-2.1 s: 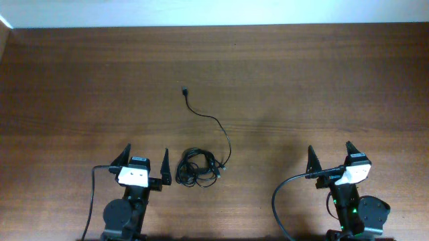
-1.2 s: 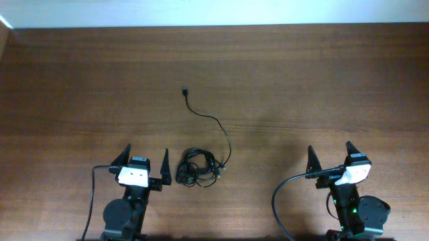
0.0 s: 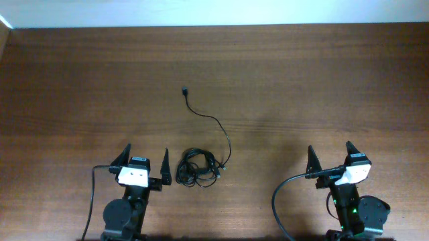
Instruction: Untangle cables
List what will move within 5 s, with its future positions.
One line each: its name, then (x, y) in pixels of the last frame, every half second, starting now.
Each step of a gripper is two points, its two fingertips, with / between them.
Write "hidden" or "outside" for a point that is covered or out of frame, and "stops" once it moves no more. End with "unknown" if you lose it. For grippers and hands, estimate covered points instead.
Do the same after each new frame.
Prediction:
robot's left gripper: (131, 145)/(166, 150) (131, 145)/(166, 150) (135, 146)/(170, 153) (148, 131)/(180, 141) (158, 126)/(186, 139) (158, 129)/(186, 142) (159, 137)/(187, 149) (163, 142)/(189, 155) (166, 143)/(191, 155) (166, 147)/(191, 158) (168, 150)/(192, 160)

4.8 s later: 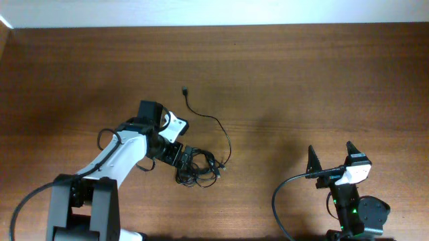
tangled black cables: (200, 162) (200, 162) (200, 162) (197, 159) (197, 151) (199, 129) (202, 95) (207, 96) (208, 92) (210, 90) (212, 93)
robot's left gripper: (167, 150)/(192, 161) (168, 149)/(191, 159) (172, 148)/(191, 159) (179, 152)/(186, 156) (184, 153)/(184, 153) (184, 102)/(184, 102) (180, 88)/(180, 88) (187, 90)/(187, 90) (189, 86)/(189, 86) (192, 82)/(192, 82) (193, 86)/(193, 86)
robot's right gripper: (311, 146)/(346, 143) (311, 146)/(346, 143) (311, 146)/(346, 143) (311, 146)/(346, 143) (311, 146)/(346, 143) (311, 146)/(346, 143) (311, 146)/(346, 143) (314, 142)/(347, 135) (309, 127)/(334, 130) (283, 101)/(285, 110) (279, 102)/(285, 109)

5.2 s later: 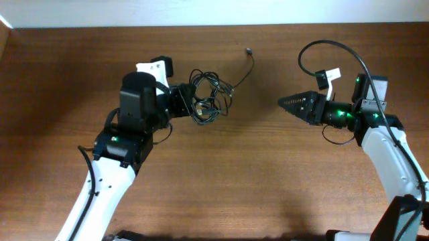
tangled black cables: (212, 94) (216, 87) (224, 88) (231, 89) (239, 90) (235, 91) (232, 91) (228, 92) (241, 89) (248, 89) (249, 95)
robot's left gripper: (193, 86)/(193, 86) (196, 79)/(196, 79) (217, 77)/(217, 77) (224, 79)/(224, 79) (226, 80)/(226, 80) (227, 80)/(227, 80) (220, 82)/(220, 82) (218, 81)/(218, 81) (226, 76)/(226, 76) (243, 81)/(243, 81) (243, 82)/(243, 82)
robot's right gripper: (279, 102)/(285, 107) (276, 95)/(281, 107) (254, 97)/(258, 112) (252, 101)/(254, 108) (254, 98)/(256, 108) (256, 102)/(256, 102) (275, 100)/(276, 100) (272, 89)/(284, 109) (264, 91)/(276, 99) (262, 94)/(273, 97) (262, 96)/(269, 96)

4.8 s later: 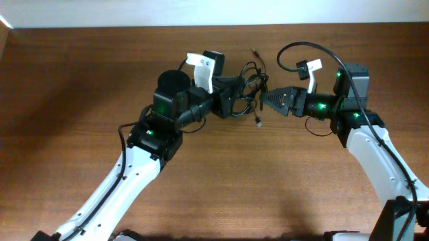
tangled black cables: (249, 90) (249, 101) (252, 108) (254, 109) (251, 106) (241, 100) (249, 103) (248, 109) (244, 107) (239, 105) (236, 103)
robot's left gripper: (243, 80)/(243, 80) (248, 98)/(248, 98) (253, 98)/(253, 98) (247, 91)/(247, 91) (231, 85)/(231, 85) (226, 83)/(226, 83) (248, 90)/(248, 90) (255, 99)/(255, 99) (261, 94)/(261, 94) (238, 89)/(238, 89) (237, 88)/(237, 88)
robot's right gripper: (261, 96)/(269, 97) (262, 97)/(270, 96) (262, 104)/(267, 98) (264, 103)/(264, 103) (264, 102)/(264, 102) (266, 94)/(269, 95) (265, 97)/(270, 95) (264, 96)/(265, 94) (263, 96)/(266, 85) (264, 94)/(264, 94) (262, 103)/(264, 94)

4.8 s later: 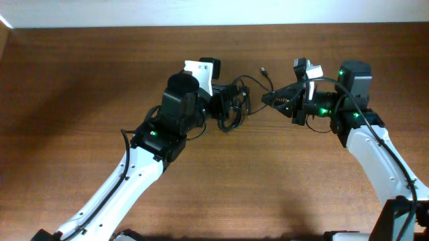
tangled black cables: (236, 104) (237, 103) (234, 99) (218, 90) (220, 88) (236, 94) (237, 96) (237, 98) (236, 103) (246, 102) (249, 100)
robot's left gripper: (235, 87)/(235, 87) (247, 93)/(247, 93) (230, 80)/(230, 80) (213, 75)/(213, 75) (213, 68)/(213, 68) (232, 74)/(232, 74) (228, 74)/(228, 74) (232, 74)/(232, 74) (229, 80)/(229, 80) (202, 100)/(202, 100) (183, 110)/(183, 110)
robot's right gripper: (263, 99)/(263, 97) (262, 105)/(264, 95) (262, 104)/(265, 93) (263, 98)/(269, 88) (265, 93)/(271, 87) (262, 104)/(265, 99) (248, 110)/(251, 103) (239, 111)/(245, 101) (243, 104)/(243, 104) (276, 98)/(276, 98) (301, 92)/(301, 92)

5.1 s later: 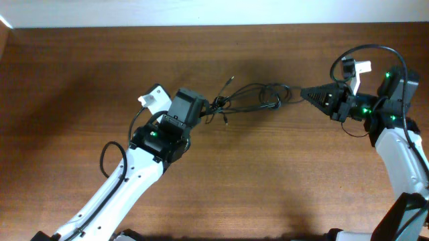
tangled black cables: (249, 100) (268, 114) (273, 119) (256, 122) (238, 127) (244, 117) (248, 105) (247, 90) (246, 78) (236, 70) (244, 77)
robot's left gripper: (176, 112)/(177, 112) (144, 117)/(150, 111) (195, 96)/(227, 96) (237, 107)/(254, 127) (243, 102)/(250, 137) (253, 122)/(253, 122) (247, 87)/(247, 87) (236, 70)/(236, 70) (233, 57)/(233, 57) (215, 51)/(215, 51) (226, 57)/(226, 57)
robot's right gripper: (303, 92)/(303, 92) (312, 90)/(312, 90) (312, 90)/(312, 90) (278, 90)/(278, 90) (261, 97)/(261, 97) (262, 108)/(257, 89) (287, 93)/(286, 77) (288, 94)/(286, 76) (286, 95)/(283, 77) (285, 86)/(284, 77) (285, 82)/(286, 72)

